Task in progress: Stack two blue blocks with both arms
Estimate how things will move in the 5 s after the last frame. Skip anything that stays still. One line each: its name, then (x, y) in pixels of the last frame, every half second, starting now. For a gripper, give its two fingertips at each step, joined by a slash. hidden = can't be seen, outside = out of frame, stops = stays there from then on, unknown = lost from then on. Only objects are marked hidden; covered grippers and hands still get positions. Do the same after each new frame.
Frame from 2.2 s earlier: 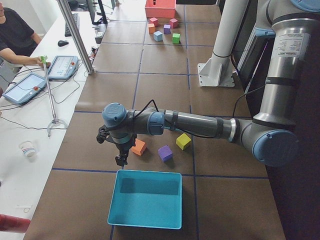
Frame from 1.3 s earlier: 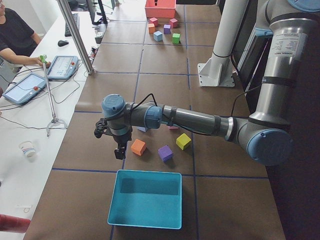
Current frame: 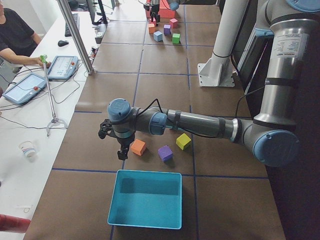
light blue block: (158, 36) (158, 36) (158, 36) (158, 36) (155, 38) (154, 50) (153, 66) (154, 69) stops
robot's left gripper: (126, 158)/(133, 142) (127, 158)/(133, 141) (127, 157)/(133, 141) (127, 156)/(133, 140) (127, 153)/(134, 137) (128, 151)/(135, 135) (129, 149)/(135, 133) (130, 149)/(136, 133) (129, 148)/(135, 132) (129, 135)/(137, 121) (133, 127)/(142, 116)
robot's right gripper: (157, 29)/(153, 25) (161, 36)/(156, 32) (161, 38)/(156, 34) (161, 40)/(156, 36) (157, 44)/(154, 41) (155, 60)/(154, 57) (154, 71)/(155, 68) (155, 75)/(156, 71) (156, 75)/(156, 69) (153, 61)/(154, 55) (152, 42)/(153, 38)

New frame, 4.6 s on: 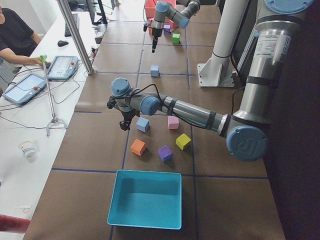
light blue block: (143, 125) (143, 125) (143, 125) (143, 125) (143, 125) (140, 111) (138, 92) (148, 66) (153, 64) stops
robot's left gripper: (129, 131)/(138, 118) (134, 127)/(143, 116) (137, 130)/(144, 120) (140, 130)/(146, 119) (142, 130)/(148, 120) (141, 126)/(146, 120) (137, 94)/(140, 89) (148, 70)/(149, 65) (154, 67)/(155, 63) stops
robot's right gripper: (153, 55)/(154, 50) (152, 41)/(153, 37) (152, 41)/(153, 36) (153, 42)/(153, 37) (153, 42)/(153, 38) (153, 43)/(153, 39) (152, 41)/(152, 36) stops

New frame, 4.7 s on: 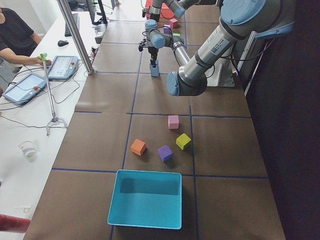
robot's left gripper: (154, 68)/(155, 64) (154, 69)/(155, 64) (154, 69)/(155, 64) (151, 63)/(153, 55) (144, 78)/(148, 69) (121, 113)/(129, 101) (113, 146)/(122, 131) (115, 155)/(124, 139) (117, 158)/(126, 142) (124, 161)/(132, 144) (126, 161)/(134, 144)
robot's right gripper: (151, 39)/(151, 34) (151, 39)/(151, 34) (151, 39)/(151, 34) (151, 38)/(151, 33) (148, 27)/(148, 23) (146, 11)/(146, 8) (151, 3)/outside (151, 3)/outside (152, 3)/outside stops

